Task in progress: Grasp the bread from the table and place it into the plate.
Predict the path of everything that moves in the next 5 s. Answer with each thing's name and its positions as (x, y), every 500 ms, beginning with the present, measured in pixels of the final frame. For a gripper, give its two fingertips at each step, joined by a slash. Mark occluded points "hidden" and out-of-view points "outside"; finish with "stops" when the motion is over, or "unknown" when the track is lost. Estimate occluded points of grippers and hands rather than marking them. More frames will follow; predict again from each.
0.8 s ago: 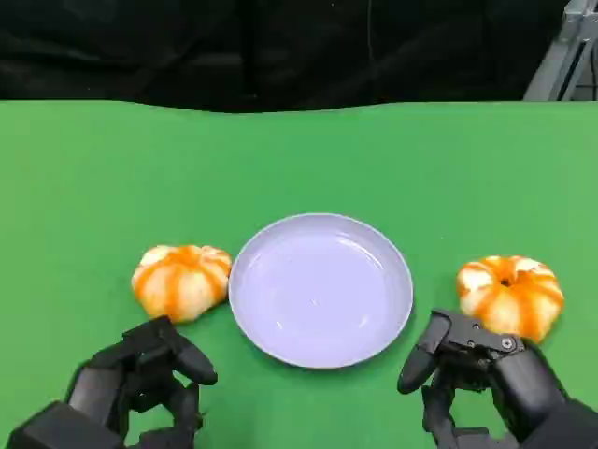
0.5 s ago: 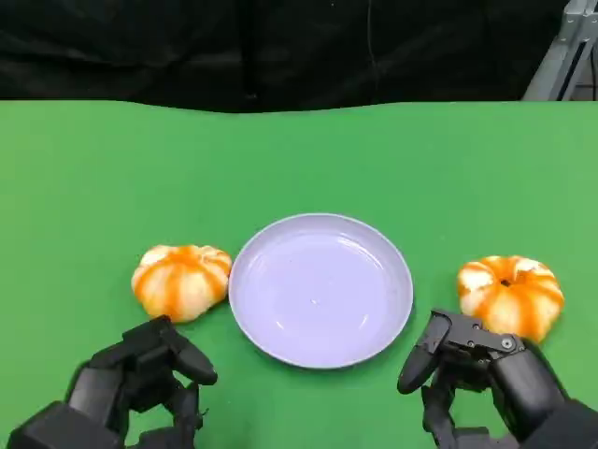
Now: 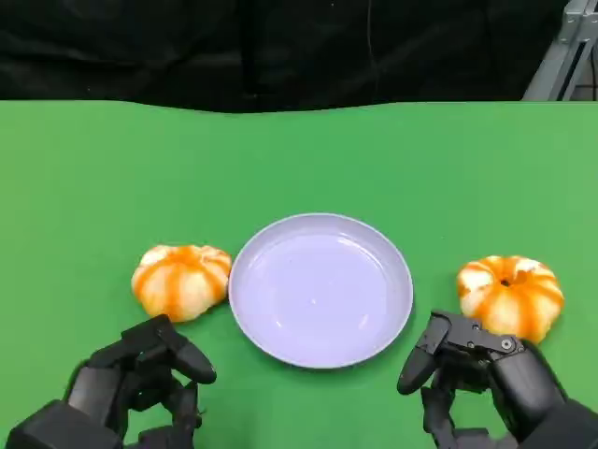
orange-striped round bread: (182, 282) (182, 282) (182, 282) (182, 282) (182, 282) (177, 258) (185, 237) (257, 252) (328, 268) (320, 240) (315, 260)
left gripper: (197, 421)/(212, 378) (217, 369)/(215, 296) (211, 339)/(200, 239) (201, 324)/(194, 228) (186, 315)/(184, 248) (172, 296)/(177, 230) (173, 281)/(185, 211) (235, 295)/(257, 225) (297, 309)/(329, 239) (292, 286)/(322, 230) (275, 299)/(323, 254)
right gripper: (428, 424)/(402, 390) (425, 426)/(400, 392) (424, 430)/(399, 395) (423, 435)/(397, 401) (417, 444)/(391, 410) (417, 445)/(391, 411) (418, 445)/(392, 410) (419, 446)/(394, 413) (420, 447)/(395, 416) stops

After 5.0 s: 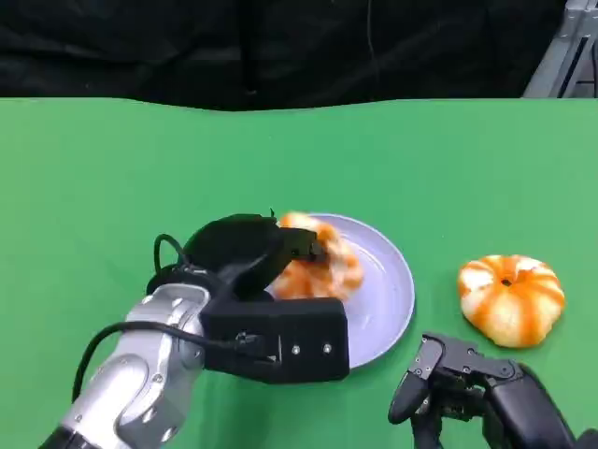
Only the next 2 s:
orange-striped round bread: (315, 260) (334, 287) (342, 276) (349, 267) (349, 267)
left gripper: (275, 299)/(323, 254) (285, 301)/(316, 279) (256, 290)/(287, 263) (225, 305)/(253, 272) (196, 404)/(207, 362)

